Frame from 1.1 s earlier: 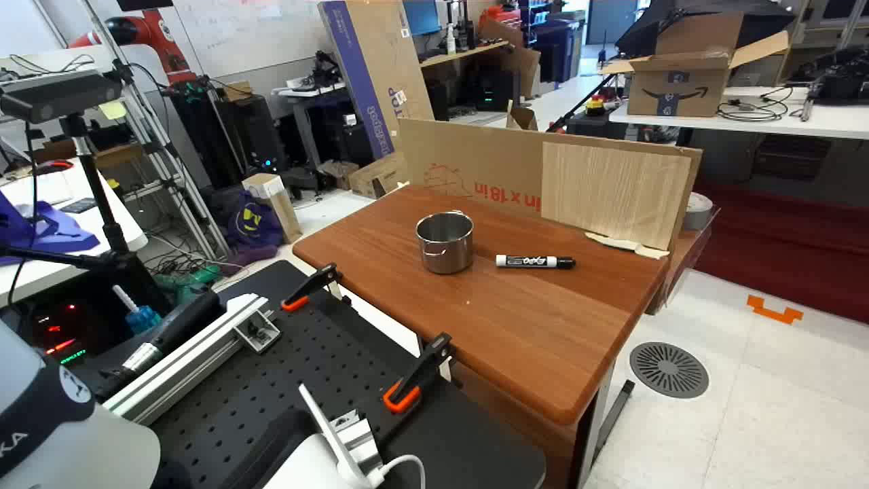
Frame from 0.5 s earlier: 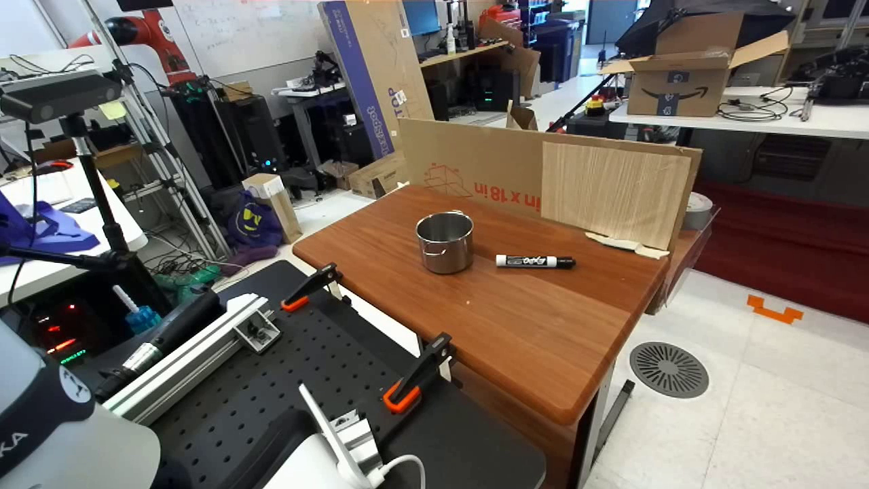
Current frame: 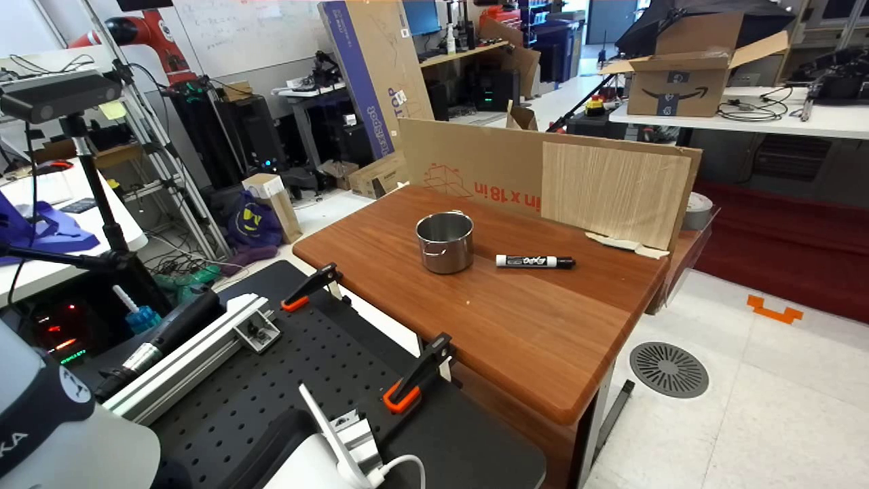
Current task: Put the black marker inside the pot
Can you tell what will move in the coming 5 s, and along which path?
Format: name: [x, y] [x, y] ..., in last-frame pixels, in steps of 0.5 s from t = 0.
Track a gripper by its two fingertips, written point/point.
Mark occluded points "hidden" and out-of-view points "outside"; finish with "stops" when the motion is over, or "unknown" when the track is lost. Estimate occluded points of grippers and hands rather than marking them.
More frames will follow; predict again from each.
black Expo marker: [535, 262] [535, 262] [535, 262] [535, 262] [535, 262] [535, 262] [535, 262] [536, 263] [541, 251] [535, 226] [515, 206]
gripper: [488, 7]/outside [533, 102]/[506, 72] [566, 163]/[546, 128] [565, 214]/[549, 180] [563, 249]/[547, 215] [562, 271]/[548, 236] [563, 283]/[553, 253] [568, 274]/[564, 263] [574, 263]/[572, 256] [575, 220]/[572, 213] [551, 198]/[546, 190]

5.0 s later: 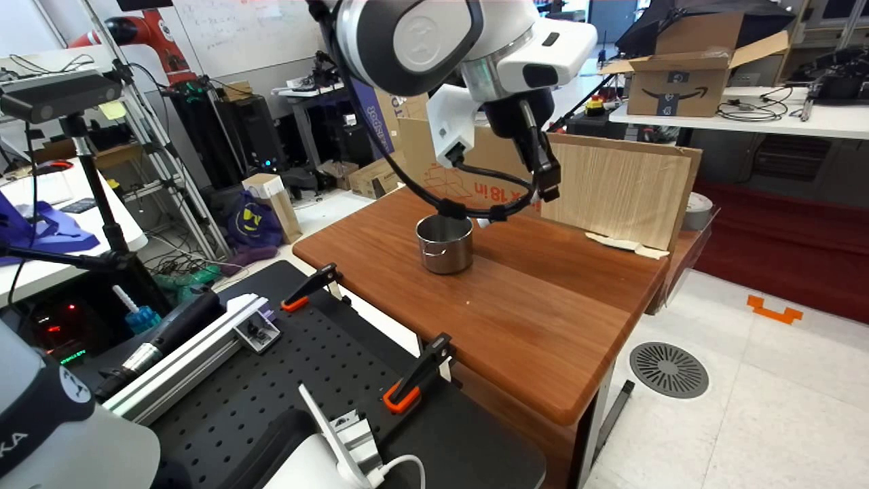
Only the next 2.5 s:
black Expo marker: [515, 206] [493, 206] [472, 202] [462, 211] [460, 222] [460, 229]
gripper: [551, 198]/[546, 190] [525, 194]/[521, 187] [503, 188]/[498, 182] [491, 198]/[487, 193] [490, 210]/[484, 203] [495, 211]/[477, 191]

